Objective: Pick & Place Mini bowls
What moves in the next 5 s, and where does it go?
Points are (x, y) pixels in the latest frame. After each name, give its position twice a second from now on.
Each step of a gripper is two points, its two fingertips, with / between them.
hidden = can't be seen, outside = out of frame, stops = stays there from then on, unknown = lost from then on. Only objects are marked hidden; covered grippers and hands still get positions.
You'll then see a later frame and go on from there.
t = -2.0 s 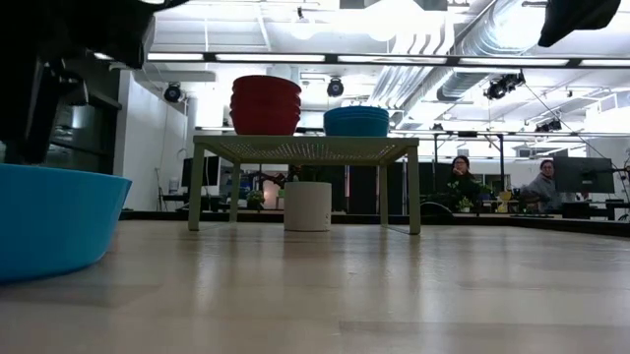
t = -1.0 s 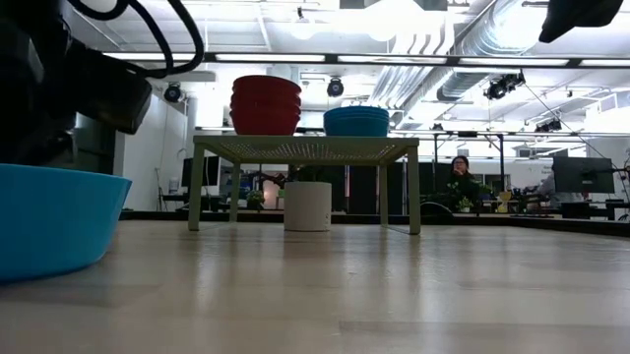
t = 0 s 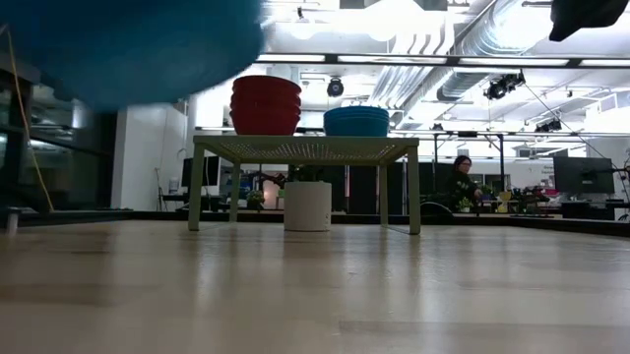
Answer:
blue mini bowl: (133, 34) (298, 1) hidden (355, 2) (359, 6) (360, 8) (363, 9) (372, 7) (373, 8) (370, 29) (367, 51)
robot's left gripper: (170, 95)/(170, 95) outside outside outside outside outside outside outside outside outside (246, 8)/(246, 14)
robot's right gripper: (561, 30)/(558, 39) outside outside outside outside outside outside outside (380, 8)/(380, 8) (391, 33)/(391, 33) (388, 64)/(388, 64)

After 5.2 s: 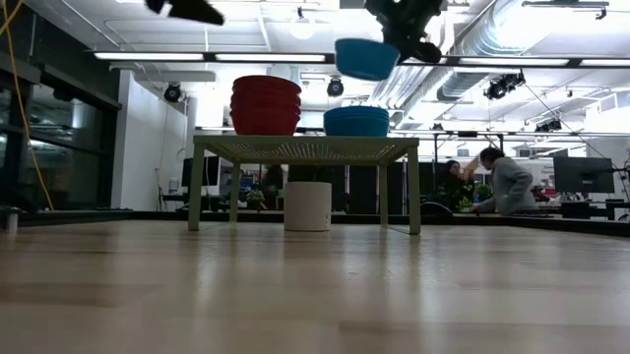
blue mini bowl: (366, 59) (353, 87) (357, 103) (354, 110) (353, 112) stops
robot's left gripper: (223, 18)/(223, 22) (176, 45)/(178, 46) (162, 74)/(163, 74) (165, 93)/(166, 92) (167, 87)/(167, 86) (167, 87)/(167, 86) (158, 91)/(156, 88) (169, 108)/(165, 102) (172, 104)/(168, 96) stops
robot's right gripper: (379, 73)/(379, 73) (370, 99)/(370, 99) (379, 117)/(379, 117) (376, 124)/(376, 124) (372, 121)/(374, 121) (365, 98)/(376, 104) (377, 51)/(383, 56) (391, 76)/(395, 82) (420, 77)/(421, 81) (441, 92)/(441, 92) (472, 99)/(472, 99)

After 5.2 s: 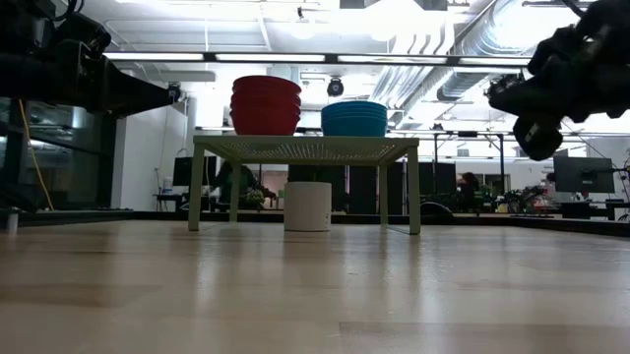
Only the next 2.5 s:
robot's right gripper: (488, 102)/(488, 102) (506, 91)/(506, 91) stops

